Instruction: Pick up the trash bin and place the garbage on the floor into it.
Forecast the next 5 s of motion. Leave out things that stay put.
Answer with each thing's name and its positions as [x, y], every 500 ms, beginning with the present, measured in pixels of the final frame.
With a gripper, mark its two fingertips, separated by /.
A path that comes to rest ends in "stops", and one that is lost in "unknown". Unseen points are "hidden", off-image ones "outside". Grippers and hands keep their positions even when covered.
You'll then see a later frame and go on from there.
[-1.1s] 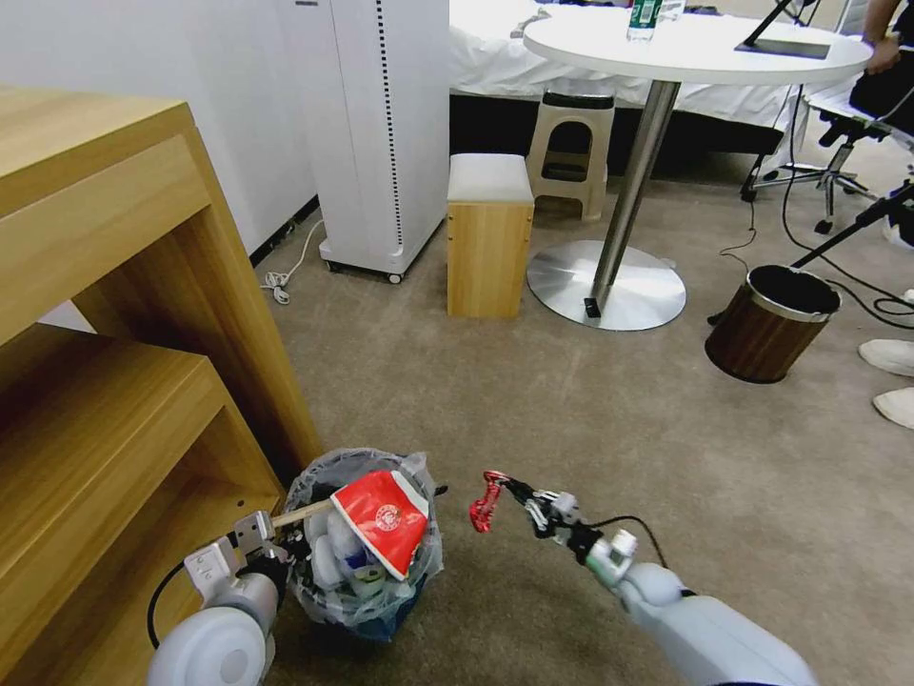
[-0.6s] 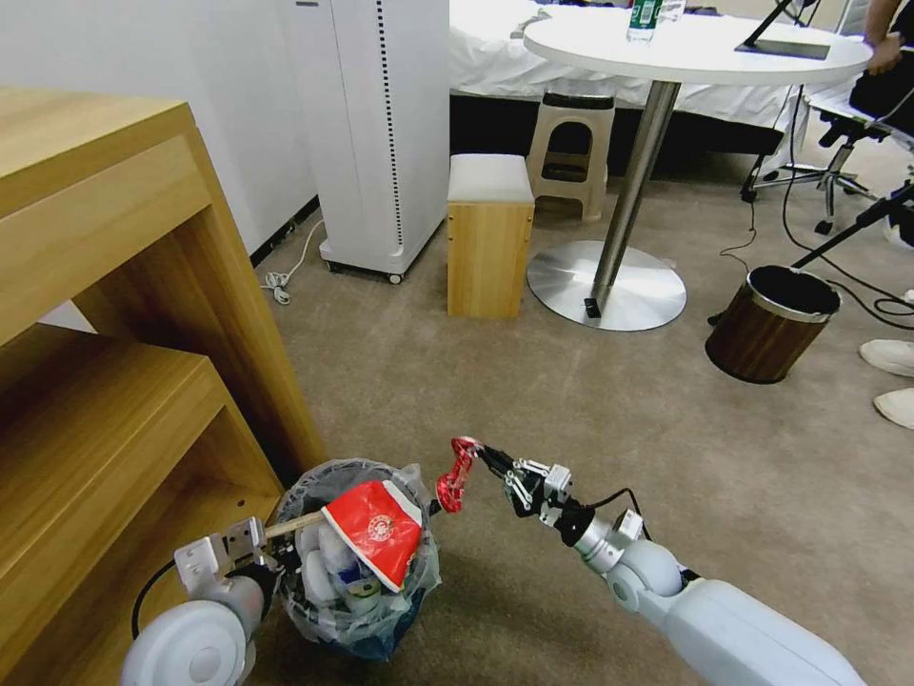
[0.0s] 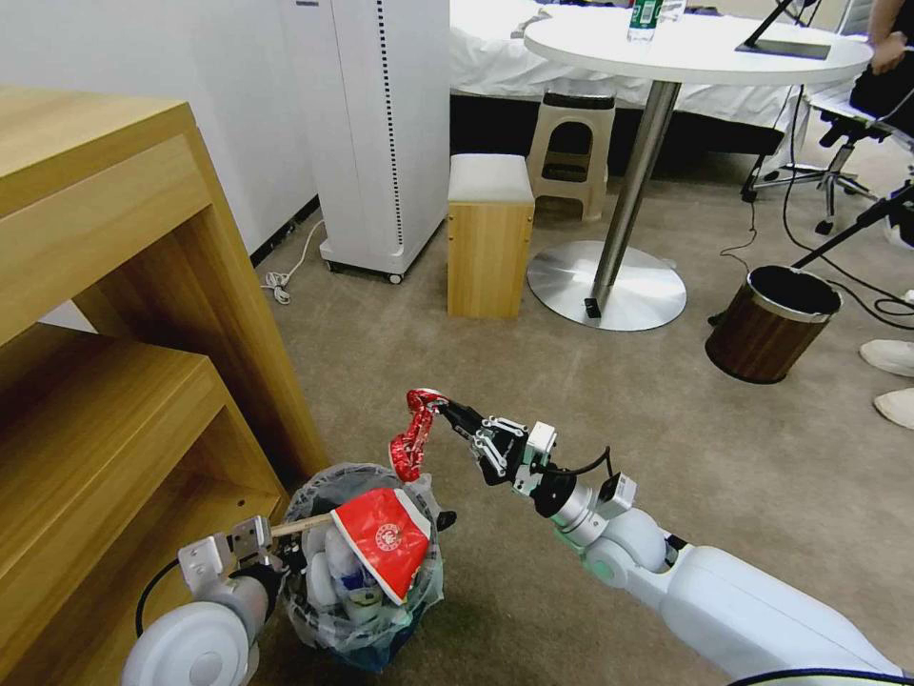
blue trash bin with plastic liner: [363, 565] [370, 565] [373, 565] [373, 564] [373, 564] [373, 567] [370, 571] [363, 577] [356, 584] [346, 586] [344, 582]
crushed red can: [413, 434] [391, 449] [386, 483] [371, 530] [376, 530] [371, 529] [359, 549] [356, 584] [353, 619] [347, 632] [341, 615]
wheeled office chair: [845, 126] [846, 125] [851, 122] [859, 115] [868, 107] stops
robot's left gripper: [301, 544]/[301, 544] [308, 544]/[308, 544] [308, 543]/[308, 543] [310, 542]/[310, 542] [310, 542]/[310, 542] [309, 544]/[310, 544] [305, 546]/[306, 546] [306, 553]/[306, 553] [296, 563]/[296, 562] [283, 569]/[283, 568] [280, 570]/[281, 570]
robot's right gripper: [443, 406]/[442, 408] [423, 417]/[422, 419] [411, 455]/[410, 457] [403, 501]/[401, 503] [409, 508]/[407, 509] [416, 498]/[405, 507] [412, 495]/[378, 527] [426, 473]/[385, 511] [457, 452]/[416, 482] [515, 444]/[475, 475] [554, 444]/[514, 467]

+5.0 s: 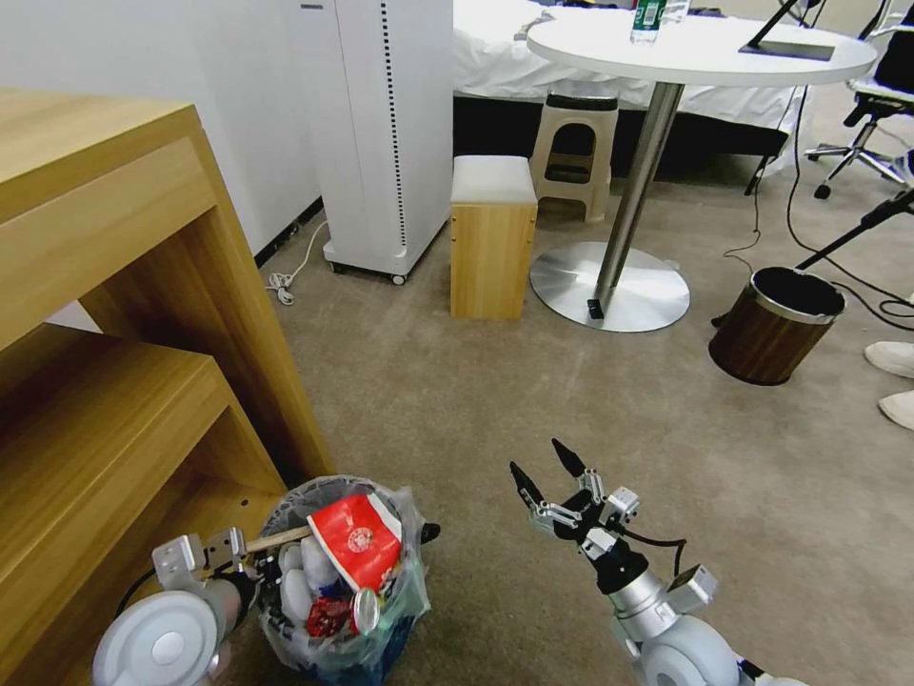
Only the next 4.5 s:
crushed red can: [341, 615] [361, 582] stops
robot's left gripper: [280, 570]/[281, 570] [270, 572]/[302, 556] [245, 571]/[306, 541] [235, 564]/[299, 534] [221, 523]/[287, 497] [209, 482]/[277, 462] [216, 482]/[286, 467] [213, 463]/[286, 453] [209, 462]/[284, 454] [204, 459]/[280, 453]
robot's right gripper: [554, 444]/[514, 467] [555, 445]/[513, 469] [552, 444]/[510, 469] [550, 436]/[507, 461] [555, 437]/[512, 460] [587, 422]/[543, 439] [620, 417]/[573, 430] [680, 415]/[625, 428] [730, 422]/[667, 429] [800, 395]/[724, 385]

